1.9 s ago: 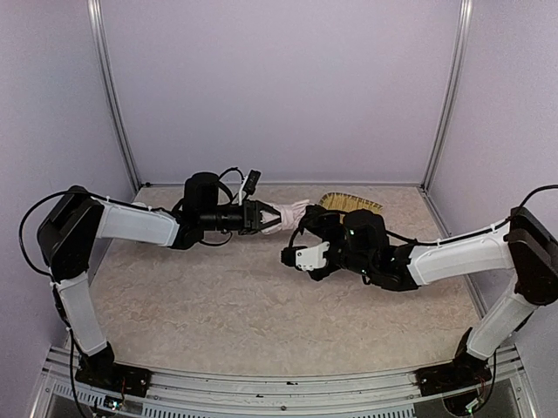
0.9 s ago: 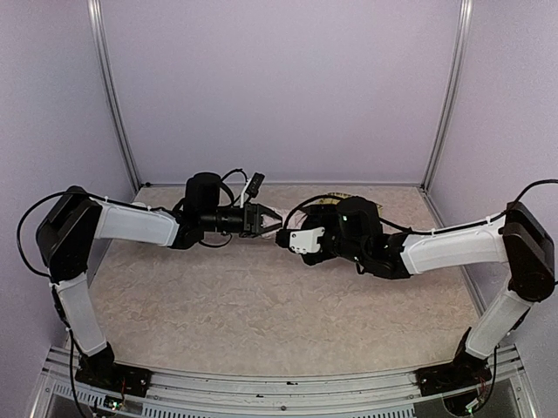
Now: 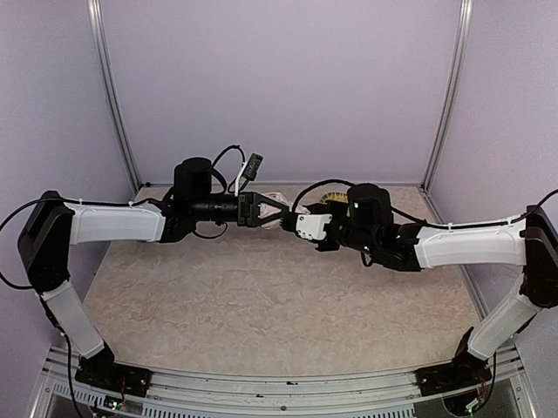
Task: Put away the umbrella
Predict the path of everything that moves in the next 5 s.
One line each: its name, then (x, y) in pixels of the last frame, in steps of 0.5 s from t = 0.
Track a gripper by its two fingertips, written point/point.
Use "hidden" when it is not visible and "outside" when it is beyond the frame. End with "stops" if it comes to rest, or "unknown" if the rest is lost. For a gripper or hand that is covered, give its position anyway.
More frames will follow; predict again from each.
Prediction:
folded pink umbrella: (292, 213) (292, 199) (298, 189) (303, 184) (312, 182) (320, 181) (326, 181) (327, 183) (317, 190) (308, 196) (307, 191)
robot's left gripper: (282, 208)/(287, 209) (258, 199)/(263, 225) (279, 196)/(285, 217) (289, 197)/(289, 197) (302, 202)/(302, 202) (295, 197)/(295, 197) (313, 207)/(313, 207) (306, 199)/(306, 200) (305, 201)/(305, 201) (295, 205)/(296, 206) (296, 191)/(297, 195)
robot's right gripper: (300, 222)/(303, 208) (298, 215)/(302, 200) (291, 207)/(294, 192) (294, 202)/(298, 188) (301, 197)/(307, 186) (316, 196)/(317, 185) (322, 197)/(323, 186) (324, 204)/(323, 193) (315, 214)/(314, 202) (304, 219)/(303, 207) (301, 208)/(302, 197)

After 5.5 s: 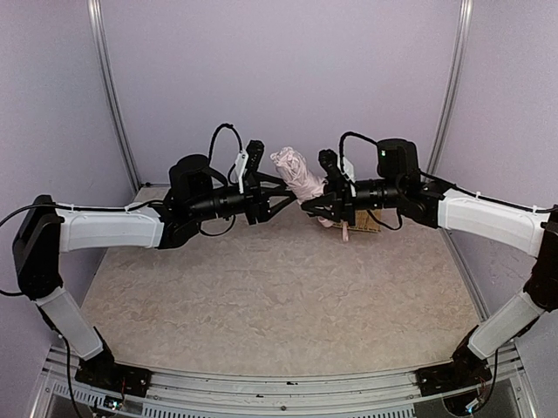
folded pink umbrella: (306, 185) (297, 206) (297, 208) (296, 209) (296, 211) (292, 194) (277, 221) (277, 242) (283, 240) hidden (284, 265)
robot's left gripper: (287, 182)/(294, 193) (262, 184)/(272, 195) (271, 210)/(275, 258) (293, 196)/(291, 246) (296, 209)/(295, 222) (294, 204)/(294, 214) (264, 190)/(269, 195) (276, 241)/(280, 247) (273, 234)/(277, 242) (278, 253)/(279, 260) (292, 268)/(295, 305)
robot's right gripper: (301, 207)/(302, 196) (292, 233)/(291, 221) (299, 233)/(296, 220) (297, 236)/(292, 223) (297, 238)/(292, 225) (300, 248)/(292, 209) (316, 223)/(324, 190) (316, 222)/(324, 189) (327, 206)/(339, 170) stops

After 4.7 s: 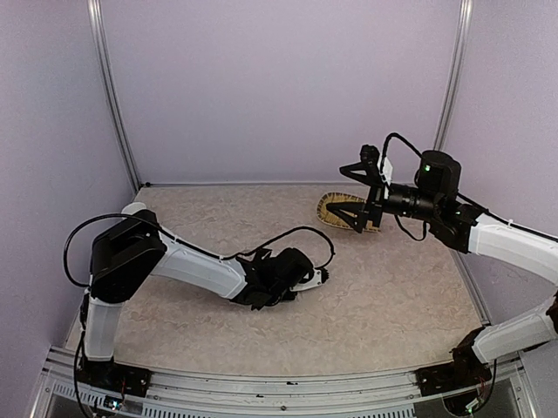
folded pink umbrella: hidden (284, 265) (284, 265) (282, 264) (279, 262) (283, 272) (287, 294) (284, 289) stops
robot's left gripper: (287, 263)/(289, 282) (287, 270)/(288, 309) (260, 220)/(269, 243) (258, 238)/(267, 260) (257, 244)/(263, 270) (264, 254)/(264, 285) (278, 283)/(273, 304) (271, 281)/(270, 289) (271, 286)/(269, 290) (270, 287)/(265, 295) (270, 262)/(271, 293)
robot's right gripper: (328, 206)/(341, 171) (327, 208)/(340, 174) (317, 225)/(332, 198) (309, 262)/(320, 241) (293, 277)/(299, 254) (295, 283)/(297, 272) (297, 298)/(297, 287) (307, 301)/(310, 270) (288, 298)/(290, 267) (286, 286)/(286, 275) (288, 284)/(289, 277)

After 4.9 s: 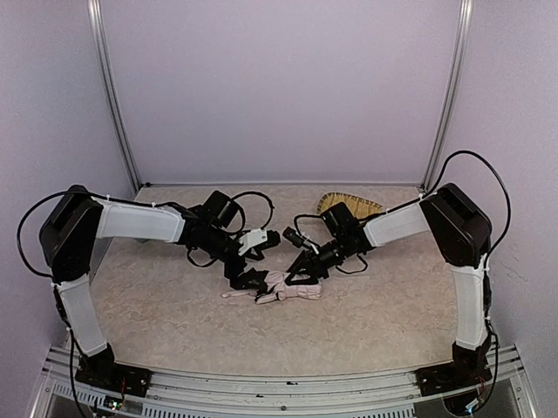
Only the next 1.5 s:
robot's left gripper: (263, 260)/(265, 287) (278, 267)/(278, 298) (279, 265)/(277, 296) (217, 193)/(236, 215)
robot's right gripper: (287, 283)/(288, 276) (287, 281)/(291, 276) (287, 268)/(291, 260) (360, 200)/(375, 196)

